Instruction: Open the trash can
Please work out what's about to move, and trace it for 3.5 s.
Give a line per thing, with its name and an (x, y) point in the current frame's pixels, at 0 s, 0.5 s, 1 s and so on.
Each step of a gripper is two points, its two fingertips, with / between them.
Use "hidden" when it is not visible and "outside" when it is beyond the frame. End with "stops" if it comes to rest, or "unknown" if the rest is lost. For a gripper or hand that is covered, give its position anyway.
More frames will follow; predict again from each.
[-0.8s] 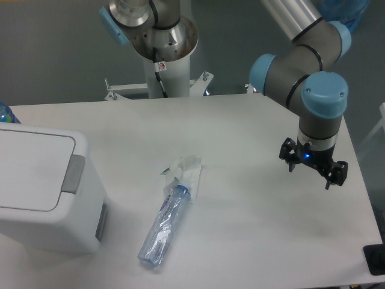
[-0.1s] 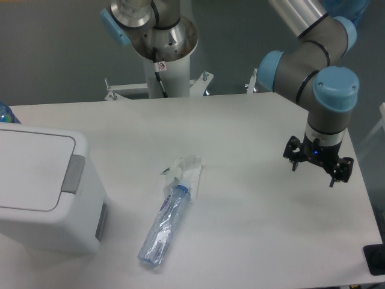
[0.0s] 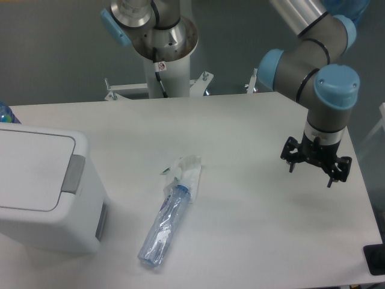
gripper: (333, 184)/(298, 170) (302, 182)/(262, 177) (216, 180)/(171, 176) (166, 183)/(118, 173) (136, 182)/(91, 170) (124, 188)/(80, 175) (123, 187)/(79, 174) (156, 186)/(110, 176)

